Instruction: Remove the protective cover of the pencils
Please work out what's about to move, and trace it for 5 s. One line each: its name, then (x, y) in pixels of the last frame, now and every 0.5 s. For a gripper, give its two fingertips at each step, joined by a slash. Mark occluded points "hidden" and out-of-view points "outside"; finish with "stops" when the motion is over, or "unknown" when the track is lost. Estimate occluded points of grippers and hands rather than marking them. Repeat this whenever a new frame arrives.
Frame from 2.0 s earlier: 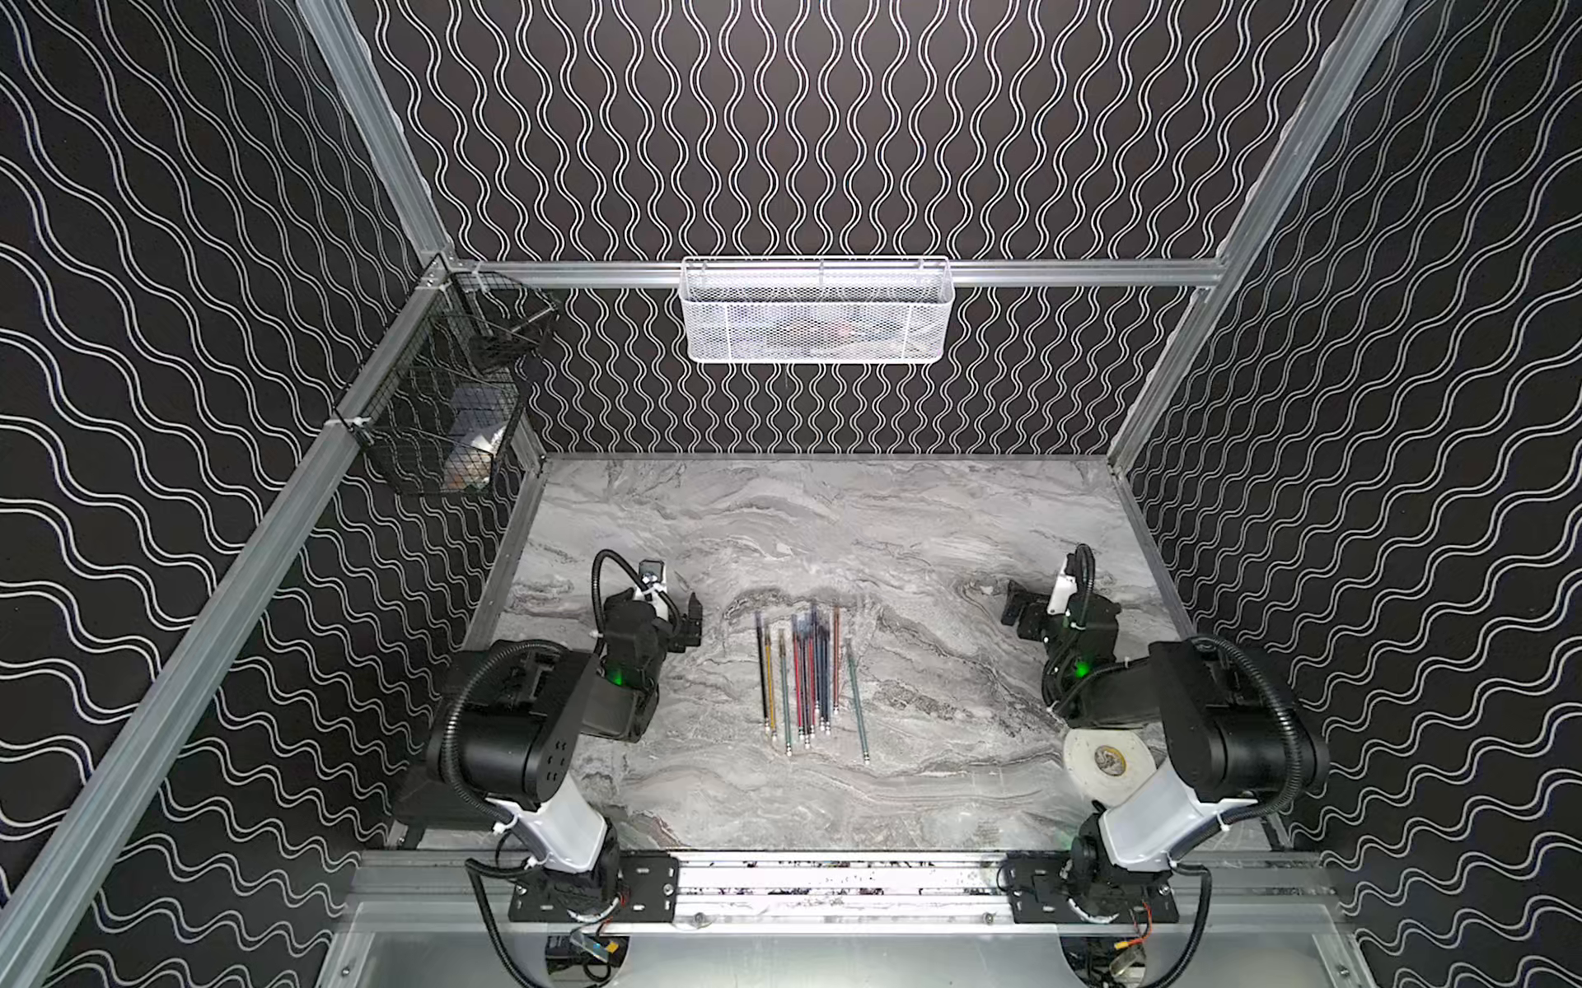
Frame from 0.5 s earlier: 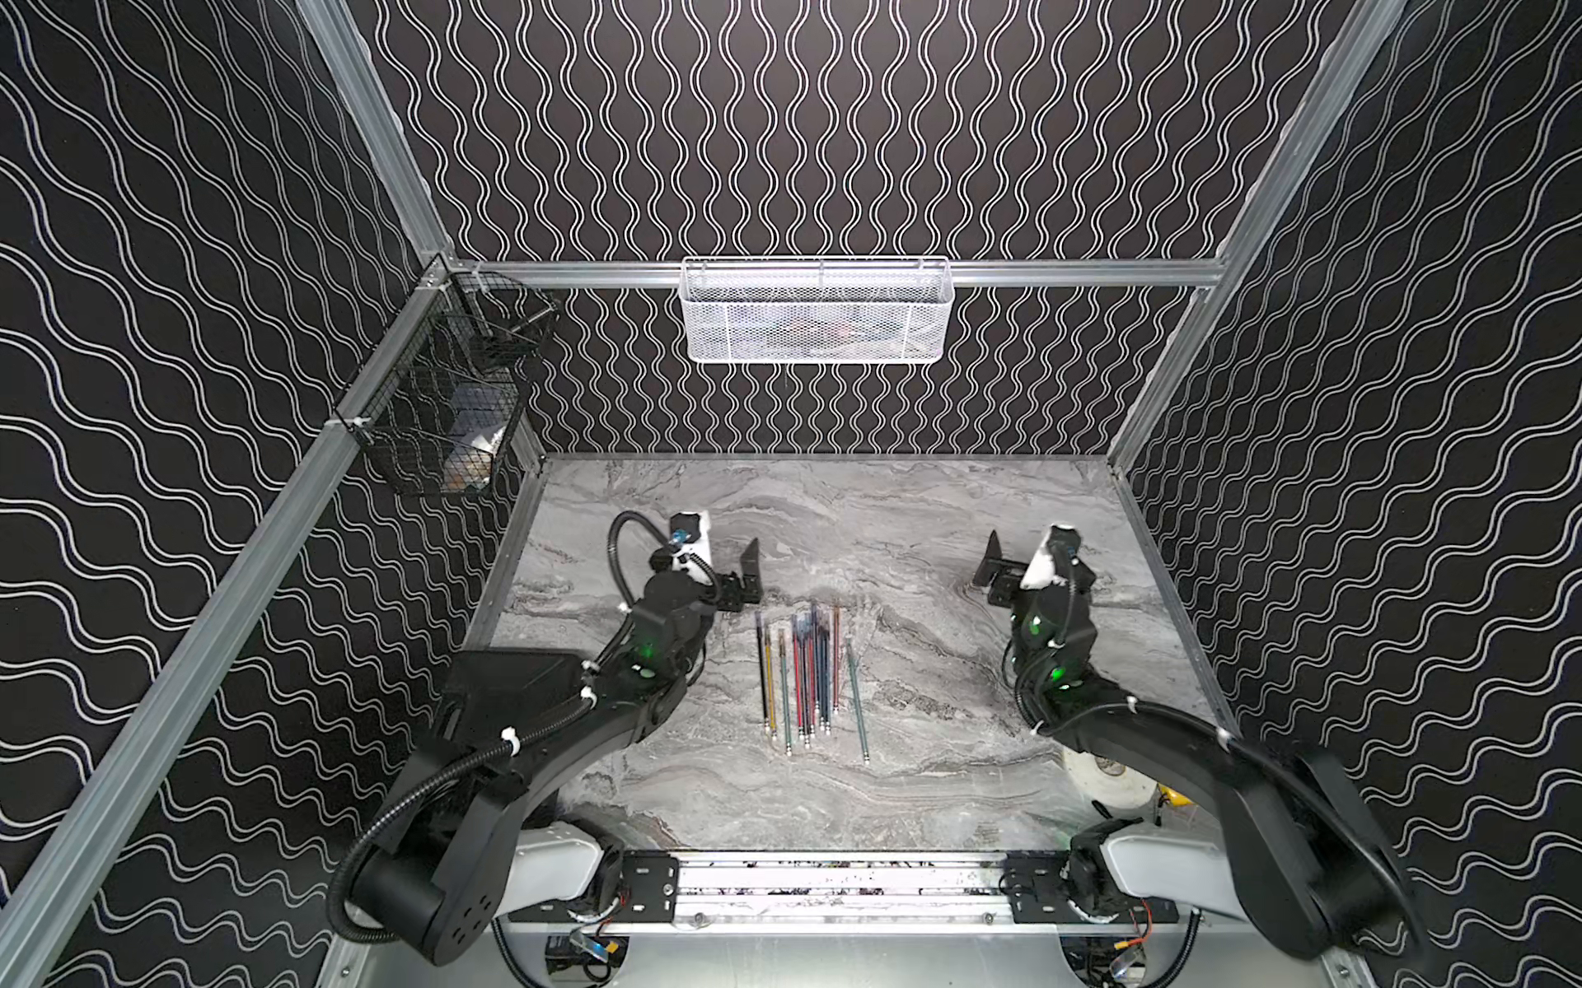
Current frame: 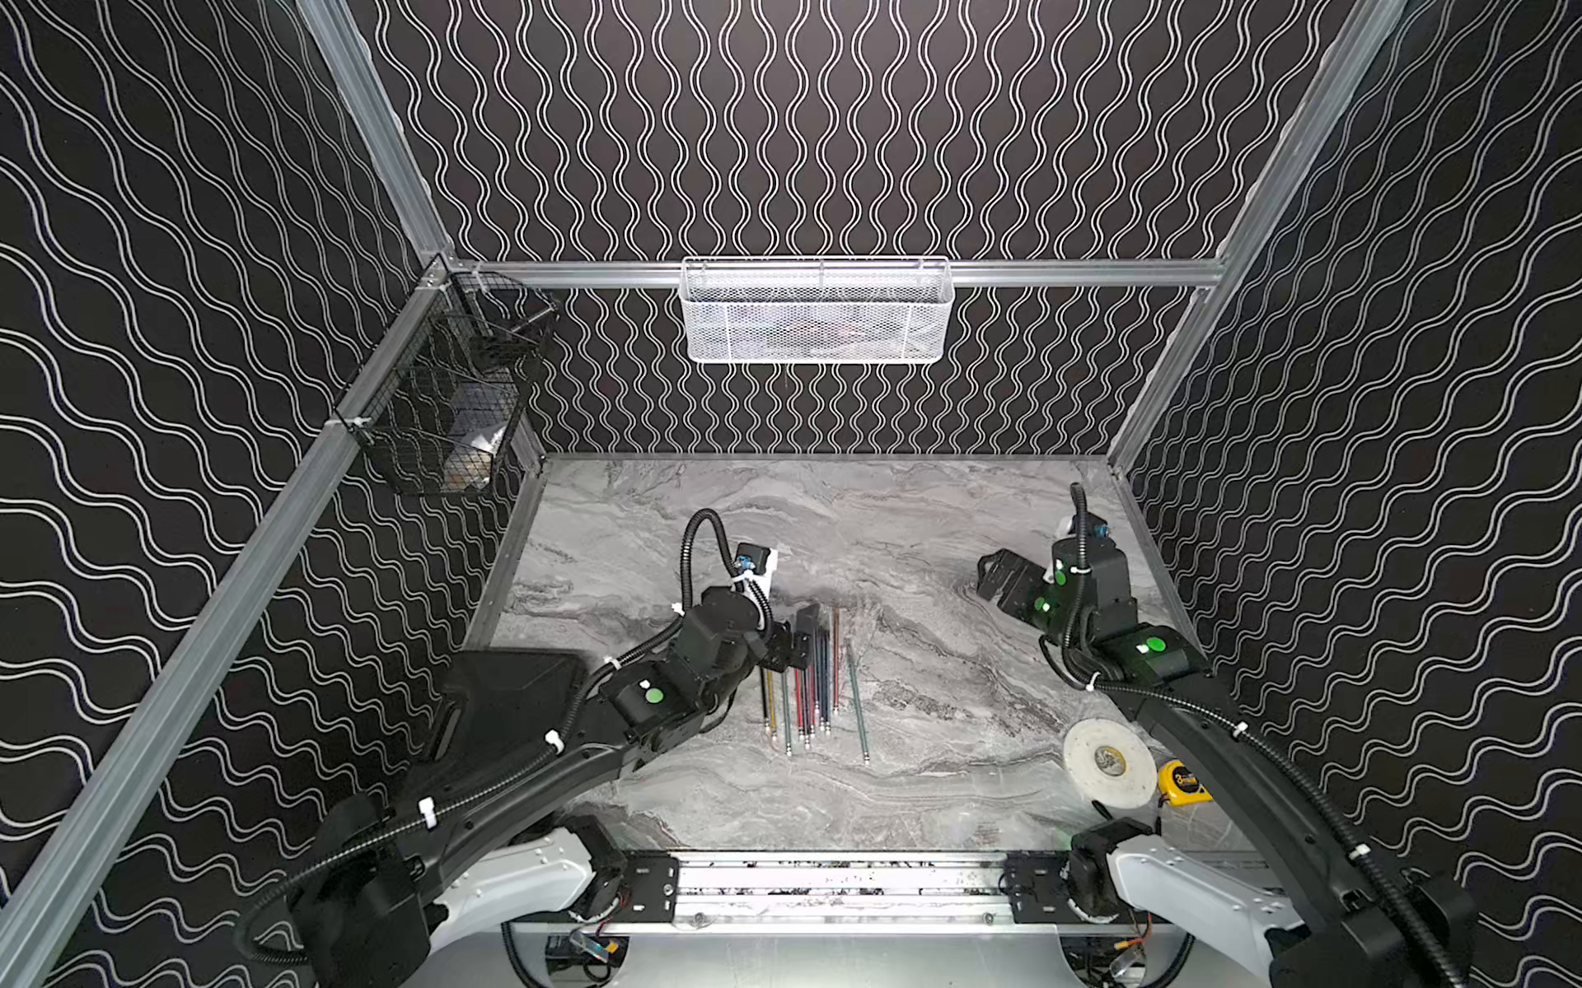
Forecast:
robot's left gripper: (752, 590)/(816, 608) (741, 623)/(804, 639) (768, 629)/(827, 650) (821, 689)/(872, 716) (866, 711)/(899, 730) (864, 720)/(878, 727) (858, 718)/(871, 724) (851, 718)/(864, 724) (860, 717)/(867, 720) (867, 718)/(869, 718) (868, 703)/(871, 704)
robot's right gripper: (983, 562)/(1039, 590) (909, 673)/(962, 685) (881, 684)/(940, 683) (930, 663)/(991, 676) (967, 674)/(1021, 700) (969, 672)/(1021, 699) (969, 671)/(1021, 698) (969, 671)/(1021, 697) (970, 670)/(1022, 697) (973, 668)/(1025, 695) (956, 671)/(1005, 698)

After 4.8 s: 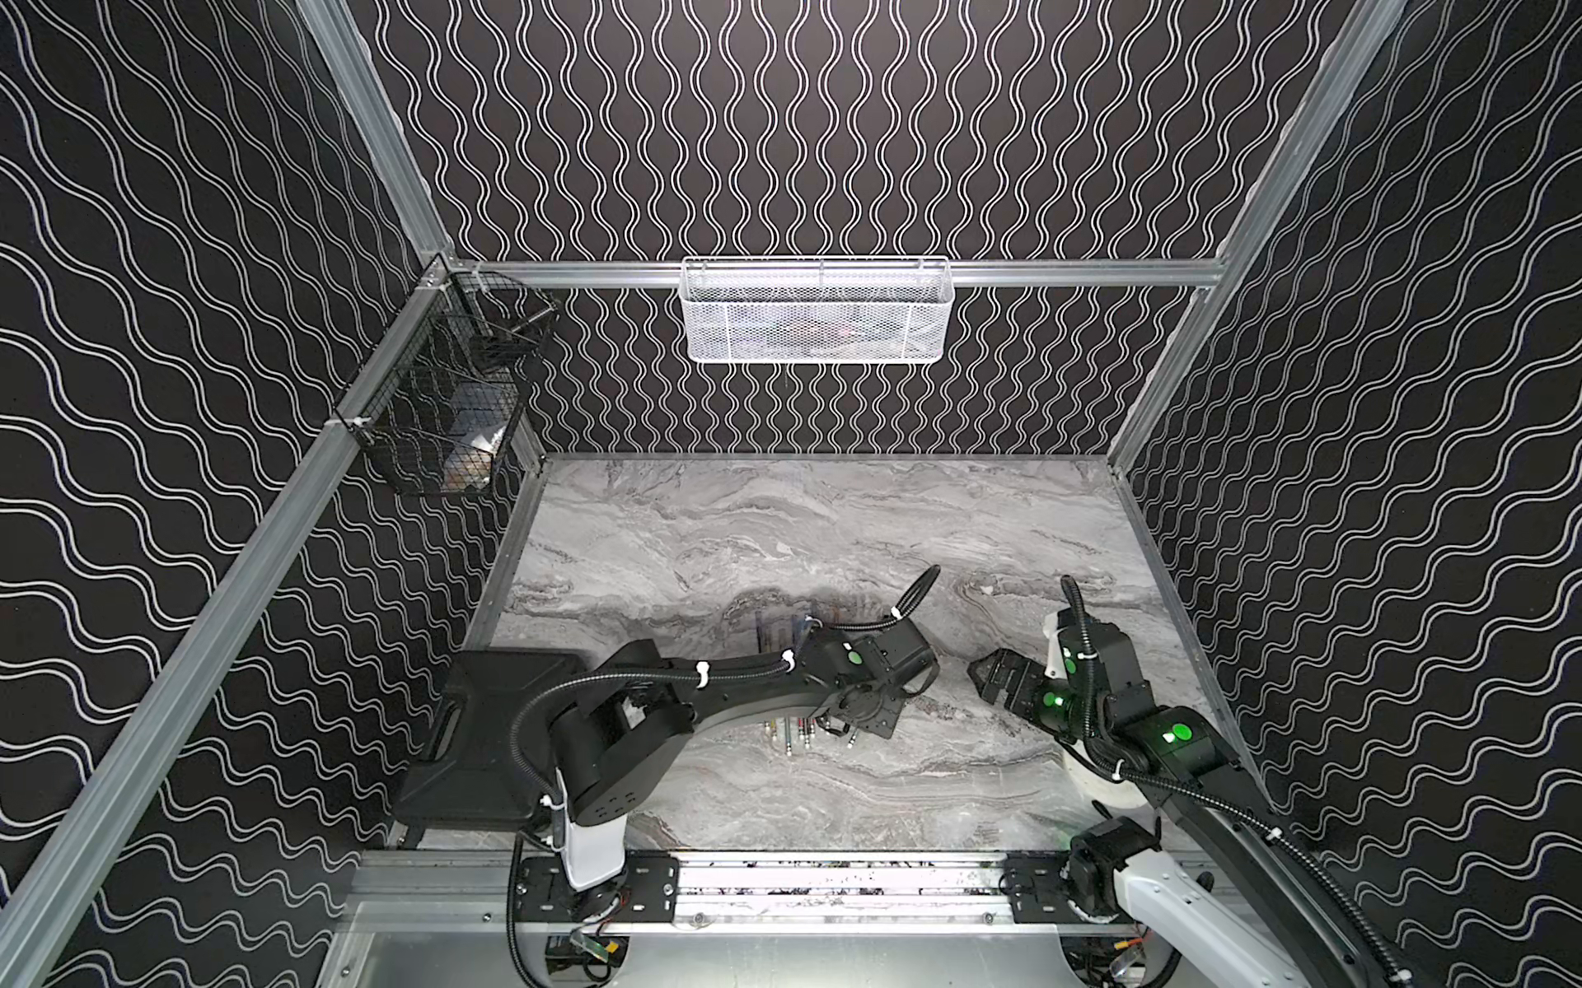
robot's right gripper: (972, 668)/(1025, 696) (929, 659)/(958, 682) (898, 637)/(912, 656) (883, 626)/(893, 642) (880, 636)/(883, 640) (883, 632)/(884, 635) (881, 624)/(889, 638) (895, 632)/(907, 646) (887, 634)/(896, 647) (890, 638)/(892, 641) (904, 634)/(905, 636)

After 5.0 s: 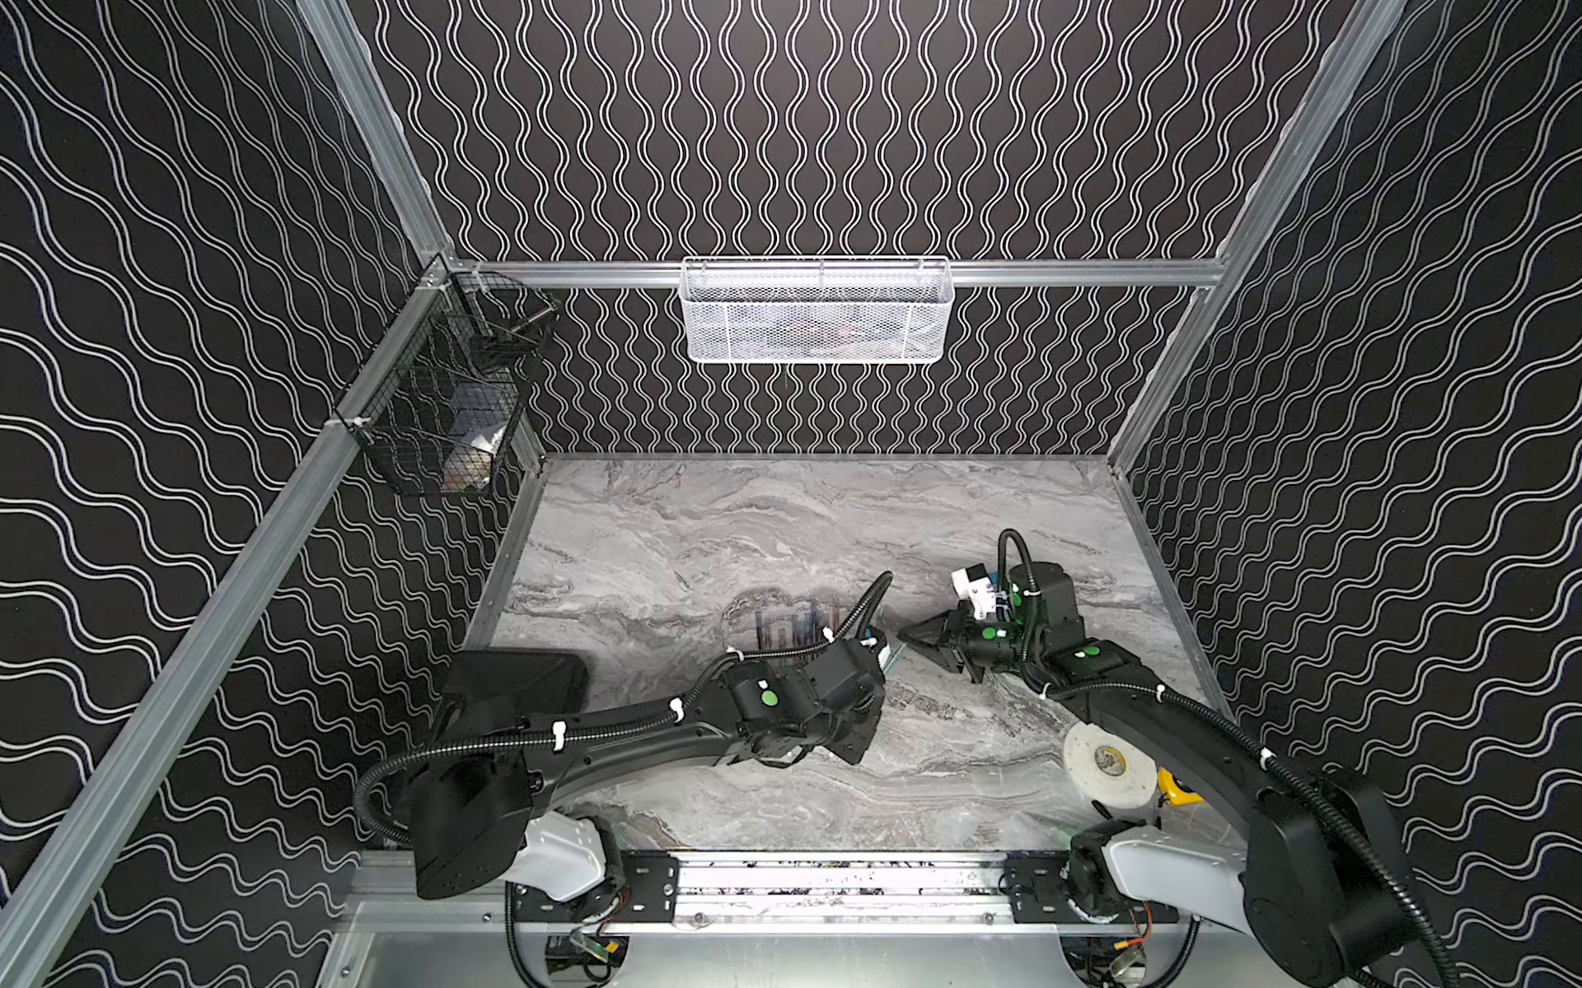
green pencil: (868, 697) (870, 692) hidden hidden (859, 637) (858, 624) (856, 627) (853, 635) hidden hidden hidden
translucent bluish pencil cap: (897, 642) (907, 642) (937, 619) (970, 602) (994, 612) (994, 619) (994, 622) (994, 622) hidden hidden hidden
robot's left gripper: (861, 721)/(865, 723) (868, 718)/(872, 720) (850, 754)/(853, 756) (848, 743)/(851, 745) (869, 639)/(872, 641) (856, 647)/(859, 649) (853, 647)/(856, 648) (843, 663)/(846, 664) (870, 675)/(874, 675) (870, 688)/(873, 688) (868, 692)/(881, 692)
robot's right gripper: (904, 634)/(905, 636) (911, 630)/(913, 632) (928, 595)/(929, 597) (978, 594)/(980, 596) (1002, 606)/(1005, 607) (994, 614)/(1003, 619) (992, 612)/(1004, 617) (1007, 587)/(1024, 597) (981, 648)/(995, 660) (924, 652)/(931, 662) (893, 653)/(902, 663)

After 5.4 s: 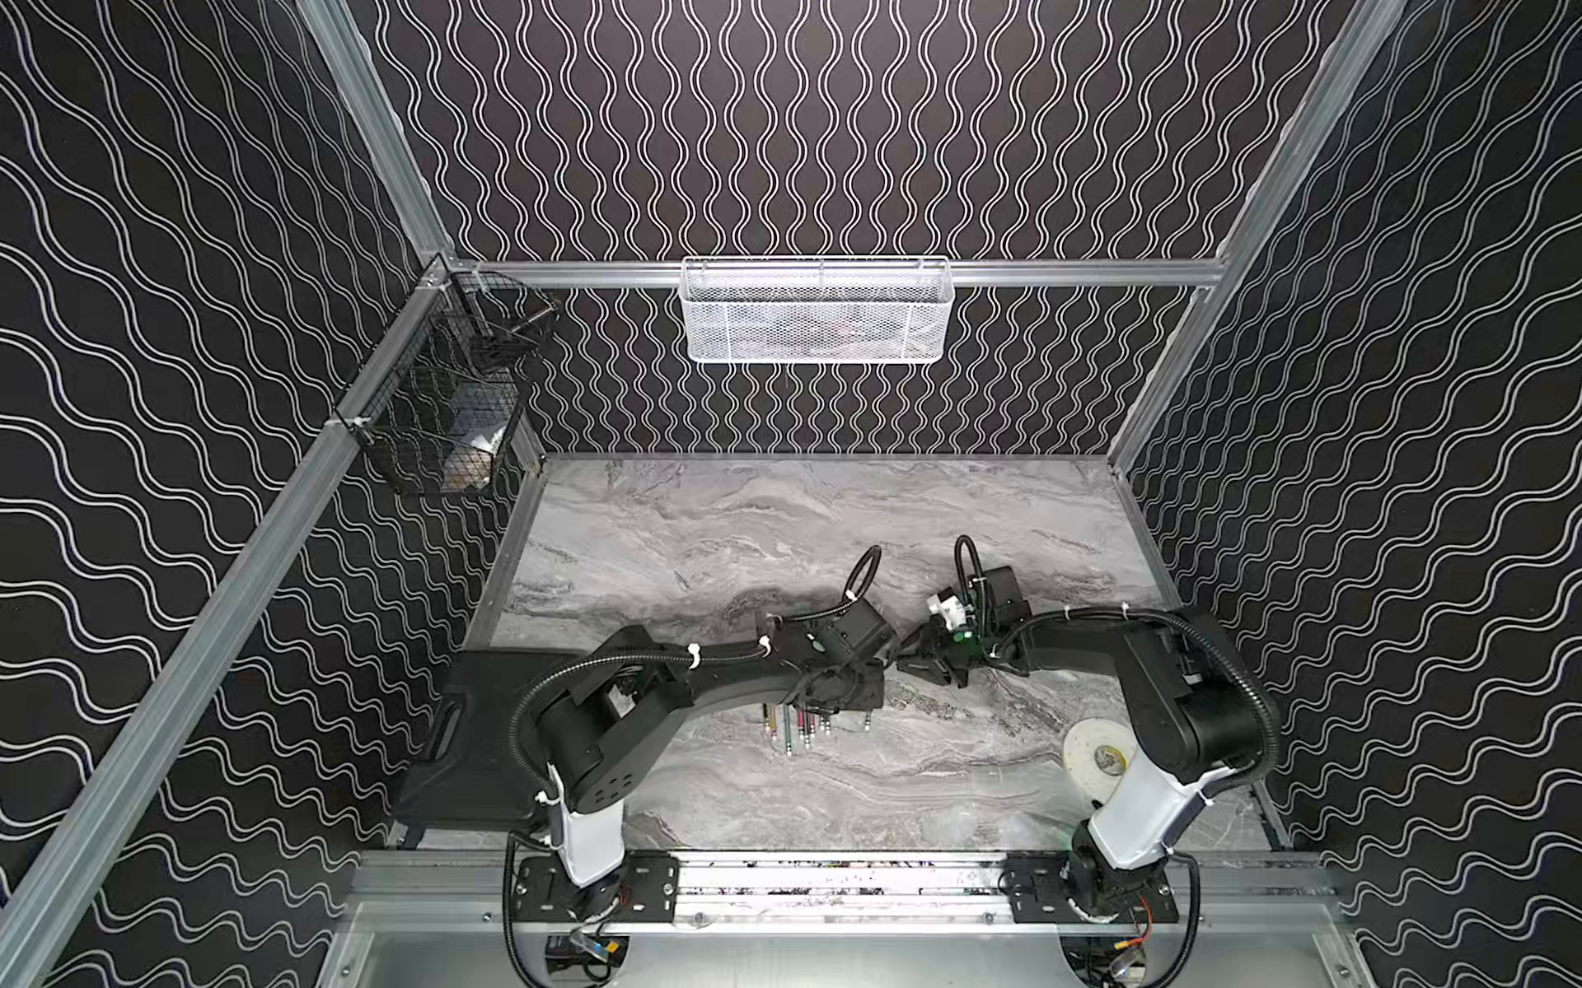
robot's left gripper: (860, 694)/(872, 694) (845, 681)/(855, 682) (836, 681)/(847, 682) (833, 684)/(843, 686) (840, 679)/(844, 679) (850, 659)/(853, 659) (858, 678)/(859, 679) (849, 688)/(865, 692) (874, 649)/(895, 664) (863, 654)/(870, 675) (859, 663)/(865, 686)
robot's right gripper: (889, 656)/(897, 666) (902, 636)/(912, 644) (925, 644)/(936, 651) (928, 651)/(939, 658) (930, 650)/(941, 658) (925, 636)/(936, 644) (899, 606)/(910, 618) (916, 649)/(932, 662) (954, 659)/(971, 672) (959, 672)/(976, 685) (960, 673)/(976, 686)

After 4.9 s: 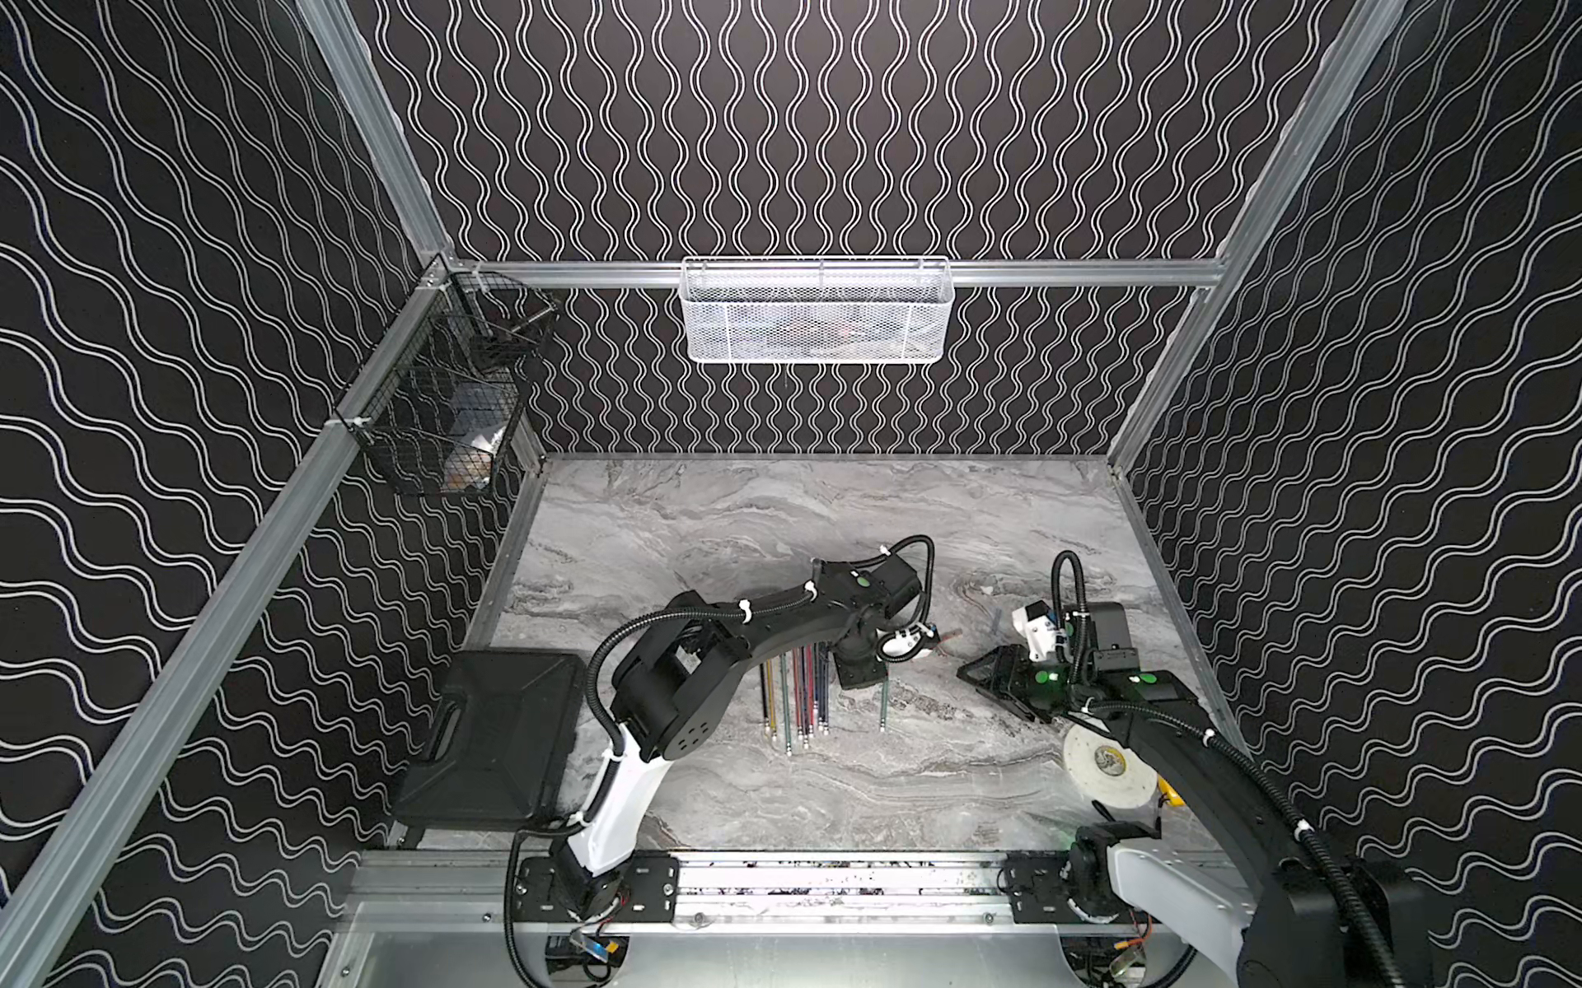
red pencil: (910, 647) (910, 647) (912, 645) (890, 618) (874, 630) (881, 631) (890, 631) (879, 645) stops
clear whitish pencil cap: (954, 632) (954, 632) (959, 632) (932, 591) (913, 596) (921, 597) (940, 589) (976, 582) (1024, 626) (1025, 647) (1023, 642)
robot's left gripper: (859, 664)/(865, 687) (861, 672)/(864, 684) (863, 659)/(864, 663) (839, 655)/(841, 659) (826, 678)/(829, 682) (830, 680)/(833, 684) (846, 665)/(849, 669) (832, 685)/(834, 689) stops
robot's right gripper: (960, 673)/(976, 686) (960, 672)/(976, 686) (961, 673)/(976, 686) (953, 645)/(967, 660) (915, 598)/(925, 613) (909, 581)/(912, 586) (943, 576)/(944, 578) (970, 550)/(972, 552) (1030, 622)/(1032, 624) (1027, 644)/(1030, 649) (1016, 624)/(1021, 630)

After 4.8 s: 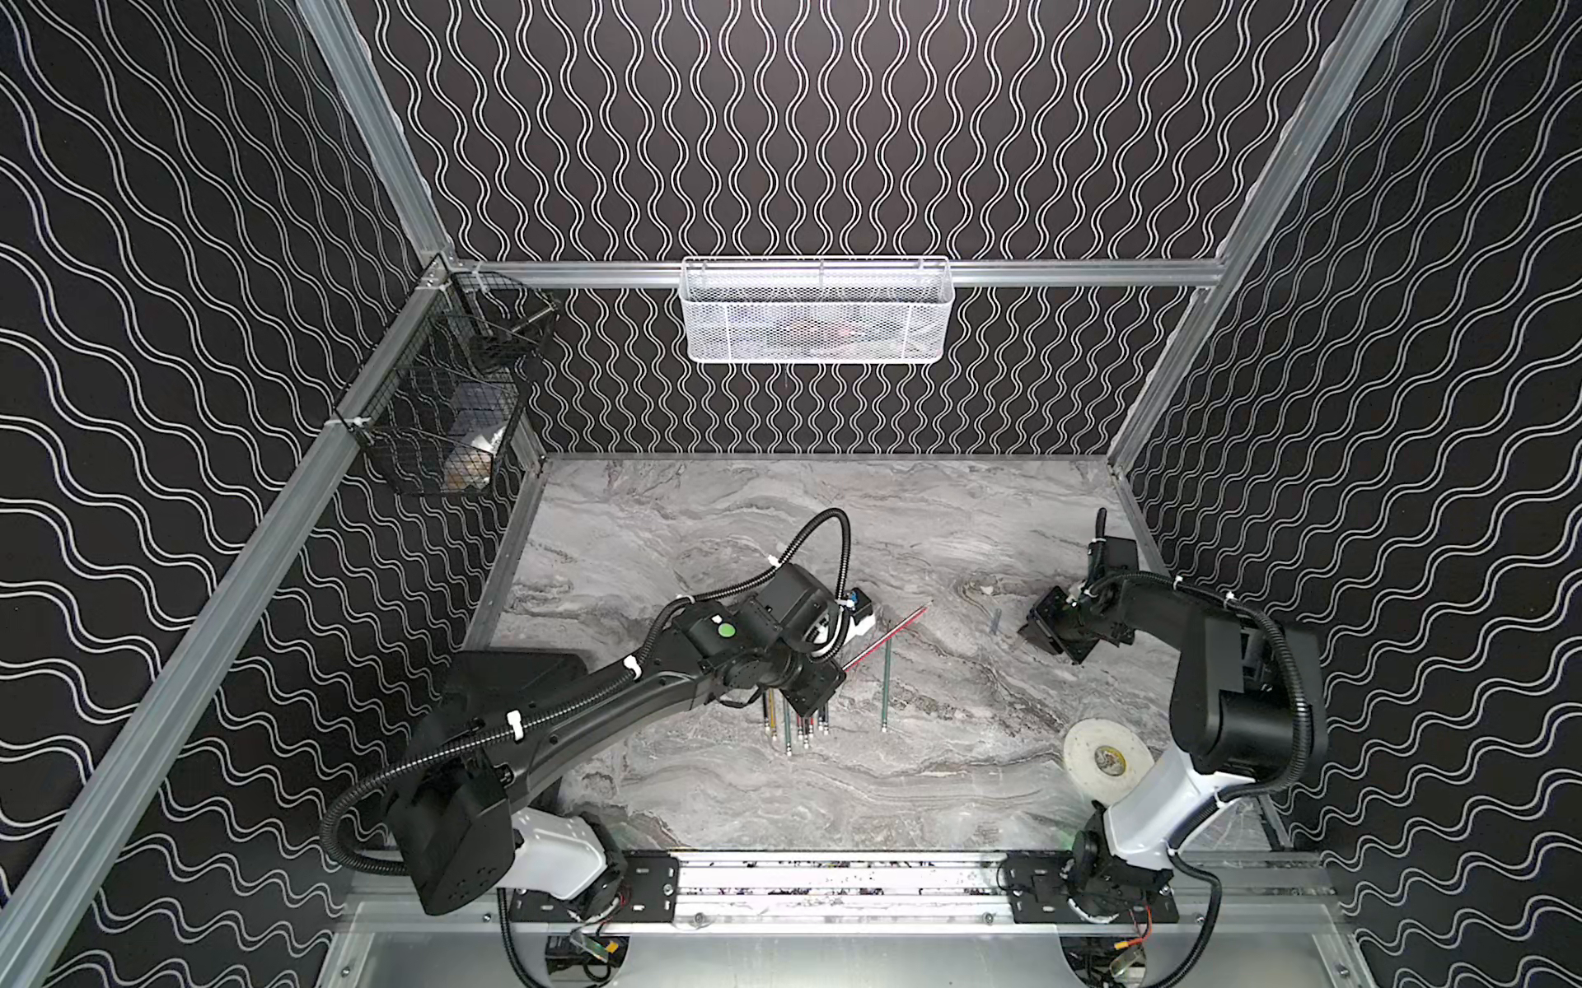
red pencil: (882, 640) (874, 642) (865, 645) (867, 658) (867, 672) stops
robot's left gripper: (836, 681)/(839, 684) (836, 683)/(839, 686) (830, 691)/(833, 694) (842, 703)/(846, 704) (855, 711)/(864, 713) (853, 699)/(864, 701) (824, 684)/(833, 686) (825, 688)/(837, 691) (824, 690)/(836, 692) (828, 687)/(831, 688) (831, 664)/(832, 665)
robot's right gripper: (1021, 633)/(1026, 639) (1014, 619)/(1020, 626) (1020, 604)/(1030, 618) (1011, 623)/(1021, 637) (978, 660)/(986, 673) (975, 666)/(983, 680) stops

